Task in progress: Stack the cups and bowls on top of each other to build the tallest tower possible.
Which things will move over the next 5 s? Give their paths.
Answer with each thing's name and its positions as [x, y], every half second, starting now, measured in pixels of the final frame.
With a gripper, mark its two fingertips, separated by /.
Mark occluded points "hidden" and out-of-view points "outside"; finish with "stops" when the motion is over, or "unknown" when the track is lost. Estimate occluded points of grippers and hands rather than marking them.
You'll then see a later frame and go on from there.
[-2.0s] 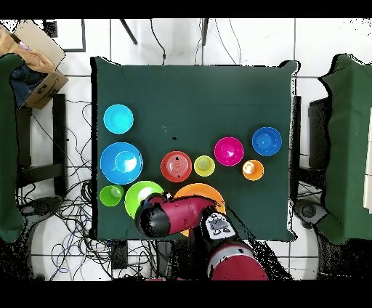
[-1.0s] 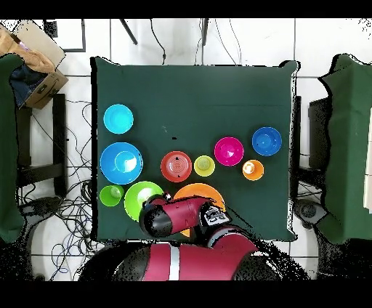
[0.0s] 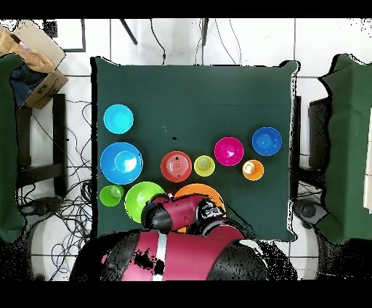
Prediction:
lime green bowl: [145, 202] [145, 202] [144, 202] [144, 202] [141, 198] [134, 206] [135, 190] [150, 177] [155, 178] [151, 177] [153, 167]
gripper: [158, 197]/[167, 193] [158, 197]/[167, 193] [159, 196]/[165, 193] [159, 195]/[164, 193] [158, 192]/[158, 192] [154, 197]/[154, 197] [155, 182]/[155, 182] [169, 169]/[169, 169] [172, 170]/[172, 170] [166, 168]/[166, 168] [170, 159]/[170, 159]

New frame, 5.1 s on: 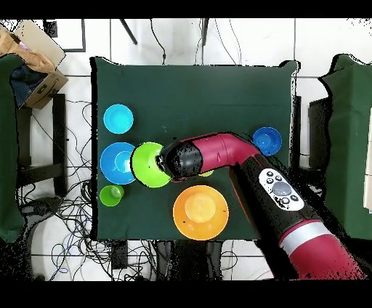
lime green bowl: [154, 164] [161, 158] [169, 160] [174, 166] [171, 169] [166, 170] [166, 170] [168, 167] [168, 163] stops
gripper: [172, 154]/[172, 154] [178, 148]/[178, 148] [185, 150]/[185, 150] [189, 155]/[189, 155] [185, 158]/[185, 158] [179, 157]/[179, 157] [179, 156]/[179, 156] [182, 154]/[182, 154] [185, 152]/[185, 152] [183, 152]/[183, 152] [177, 153]/[186, 148]

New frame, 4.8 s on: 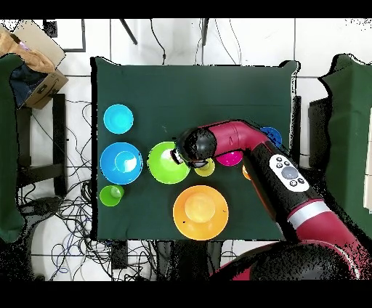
gripper: [179, 154]/[186, 149] [176, 153]/[186, 147] [171, 143]/[181, 137] [166, 131]/[177, 124] [181, 129]/[192, 123] [208, 134]/[220, 128] [204, 135]/[215, 128] [200, 133]/[211, 126] [198, 132]/[209, 125] [196, 134]/[207, 127] [199, 140]/[208, 132]

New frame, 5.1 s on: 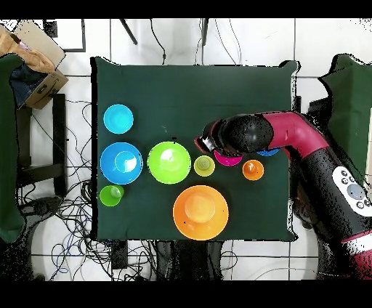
gripper: [199, 140]/[208, 132] [198, 140]/[206, 131] [200, 140]/[209, 130] [200, 140]/[210, 129] [202, 140]/[212, 129] [207, 140]/[217, 130] [218, 138]/[227, 128] [220, 139]/[229, 129] [213, 136]/[221, 127] [213, 136]/[221, 127] [221, 133]/[230, 124]

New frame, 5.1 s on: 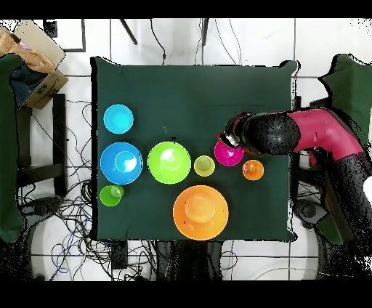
gripper: [225, 132]/[234, 123] [226, 134]/[234, 124] [194, 126]/[201, 117] [141, 113]/[149, 103] [144, 102]/[153, 92] [166, 83]/[175, 74] [183, 80]/[192, 71] [209, 84]/[215, 74] [217, 83]/[222, 72] [217, 86]/[222, 75] [228, 92]/[231, 80]

